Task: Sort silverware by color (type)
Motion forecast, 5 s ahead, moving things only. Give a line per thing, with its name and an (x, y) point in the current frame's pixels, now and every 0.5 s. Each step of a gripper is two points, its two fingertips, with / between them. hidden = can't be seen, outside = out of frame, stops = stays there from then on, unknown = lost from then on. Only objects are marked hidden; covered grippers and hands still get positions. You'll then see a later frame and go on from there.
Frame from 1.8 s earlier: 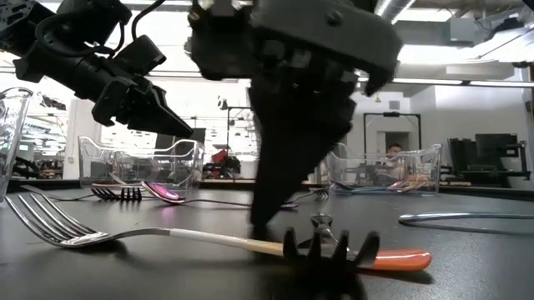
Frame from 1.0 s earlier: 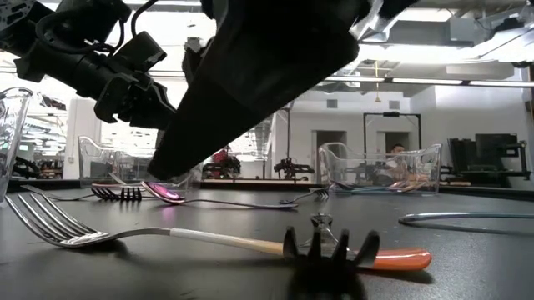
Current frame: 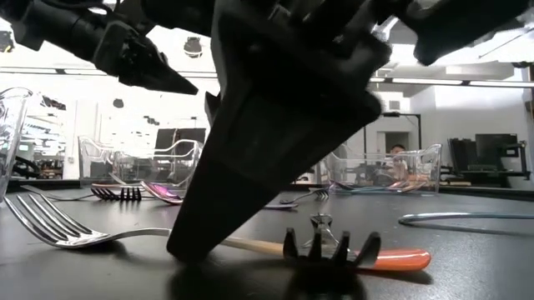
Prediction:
orange-handled fork: (217, 238) (257, 223) (277, 167) (278, 125) (275, 111) (273, 102) (276, 112) (275, 112) (242, 107) (210, 102) (184, 116)
dark shiny metal fork: (329, 245) (341, 235) (346, 227) (347, 224) (350, 226) stops
left gripper: (194, 93)/(197, 90) (189, 100)/(192, 97) (185, 106)/(188, 103) (202, 107)/(205, 103) (231, 105)/(234, 98) (264, 107)/(267, 98) (273, 91)/(275, 85) (274, 90)/(276, 84) (245, 93)/(248, 88) (217, 95)/(219, 92) (191, 112)/(194, 109)
right gripper: (187, 260)/(174, 248) (240, 228)/(233, 223) (266, 167)/(261, 163) (269, 124)/(265, 120) (269, 106)/(267, 101) (270, 95)/(267, 89) (271, 109)/(270, 104) (270, 103)/(268, 99) (275, 107)/(272, 103) (280, 111)/(276, 106) (280, 112)/(276, 107)

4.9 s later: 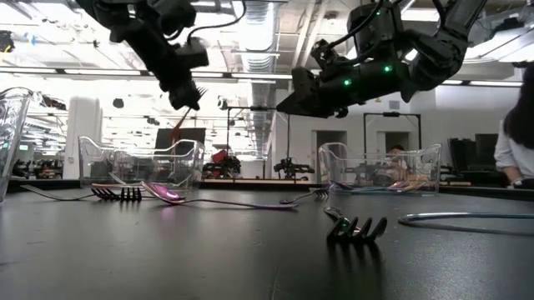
orange-handled fork: (188, 114) (168, 125) (172, 138) (173, 152) (173, 158) stops
left gripper: (195, 109)/(199, 107) (174, 121)/(178, 120) (172, 126)/(176, 125) (185, 112)/(194, 109) (212, 88)/(218, 82) (233, 86)/(237, 78) (230, 98)/(234, 89) (235, 93)/(238, 83) (243, 93)/(246, 82) (245, 62)/(246, 47) (270, 38)/(272, 25)
right gripper: (280, 111)/(276, 106) (279, 118)/(275, 113) (279, 121)/(275, 116) (279, 120)/(273, 114) (281, 122)/(275, 115) (284, 131)/(276, 124) (291, 148)/(282, 142) (324, 154)/(314, 148) (346, 157)/(332, 149) (347, 160)/(332, 151) (388, 177)/(374, 170)

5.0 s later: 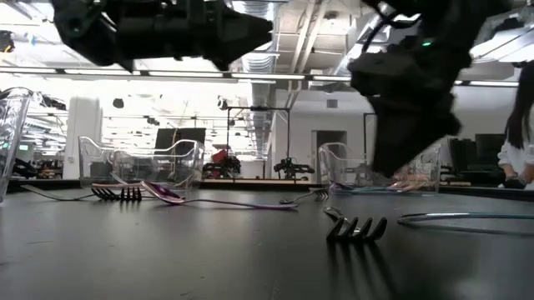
black fork: (307, 196) (307, 196) (307, 196) (307, 196) (307, 196) (303, 192) (292, 183) (282, 173) (269, 160) (227, 145) hidden
left gripper: (270, 38)/(272, 25) (258, 63)/(262, 52) (247, 87)/(253, 78) (233, 98)/(239, 91) (221, 105)/(225, 99) (225, 116)/(230, 110) (242, 128)/(247, 122) (259, 140)/(264, 135) (258, 159)/(262, 156) (221, 152)/(226, 148) outside
right gripper: (388, 177)/(374, 170) (375, 178)/(365, 173) (350, 176)/(345, 171) (323, 173)/(316, 169) (316, 180)/(306, 176) (317, 189)/(308, 188) (308, 185)/(301, 182) (299, 181)/(295, 177) (286, 168)/(282, 164) (277, 151)/(273, 148) (266, 138)/(260, 135)

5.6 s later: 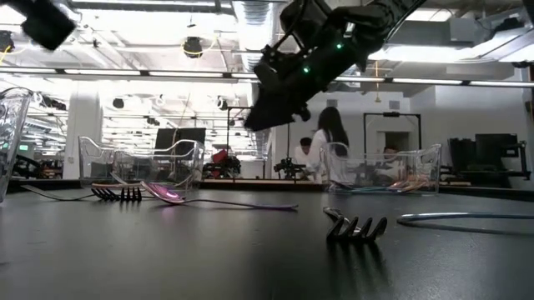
black fork: hidden hidden (3, 160) (3, 168) stops
iridescent purple spoon: (213, 199) (213, 199) (213, 199) (213, 199) (228, 194) (305, 168) (374, 138) (391, 142) (384, 180) (384, 185) (384, 185)
left gripper: outside outside outside outside outside outside (241, 55)/(243, 44) (270, 96)/(272, 90) (265, 110)/(268, 105) (249, 92)/(251, 87) (221, 87)/(224, 81)
right gripper: (255, 131)/(244, 126) (184, 139)/(171, 133) (203, 158)/(190, 154) (210, 183)/(199, 177) (216, 200)/(210, 195) (296, 171)/(291, 167) (373, 141)/(369, 138) (394, 149)/(387, 145) (384, 146)/(372, 141) (361, 114)/(352, 108) outside

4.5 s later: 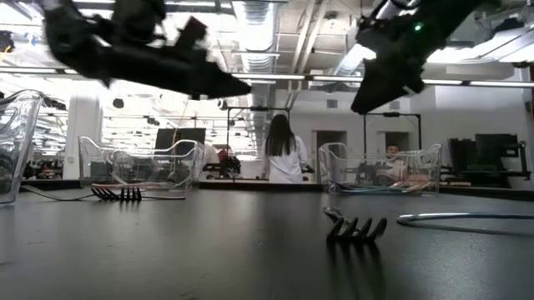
iridescent blue-green spoon: (469, 217) (469, 217) (469, 217) (439, 180) (408, 142) (393, 140) (387, 163) (380, 185) stops
left gripper: (249, 92)/(251, 87) (221, 87)/(224, 81) (194, 83)/(196, 75) (196, 83)/(198, 75) (198, 83)/(200, 76) (198, 84)/(201, 77) (198, 88)/(201, 79) (198, 91)/(201, 82) (201, 65)/(202, 53) (206, 45)/(204, 31) (208, 41)/(208, 27)
right gripper: (361, 114)/(352, 108) outside outside outside (399, 132)/(395, 128) (397, 134)/(394, 131) (395, 138)/(390, 134) (393, 142)/(387, 138) (461, 127)/(451, 125) (531, 114)/(521, 110) outside

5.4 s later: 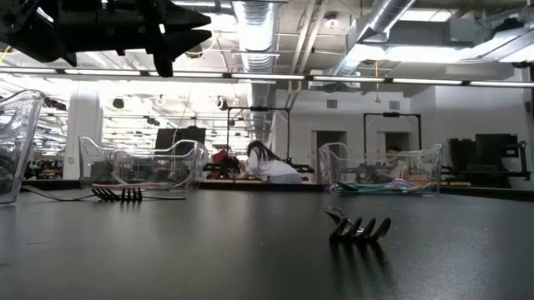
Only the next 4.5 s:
iridescent fork: hidden hidden hidden hidden hidden hidden hidden (409, 105) (385, 119) (378, 171)
left gripper: (211, 34)/(210, 20) (213, 25)/(212, 10) (216, 28)/(215, 12) (217, 35)/(217, 21) (216, 56)/(216, 44) (214, 71)/(215, 60) (214, 72)/(215, 61) (206, 94)/(209, 85) (190, 121)/(194, 117) (180, 131)/(184, 128)
right gripper: outside outside outside outside outside outside outside (412, 117)/(406, 113) (388, 123)/(382, 121) (385, 143)/(370, 138)

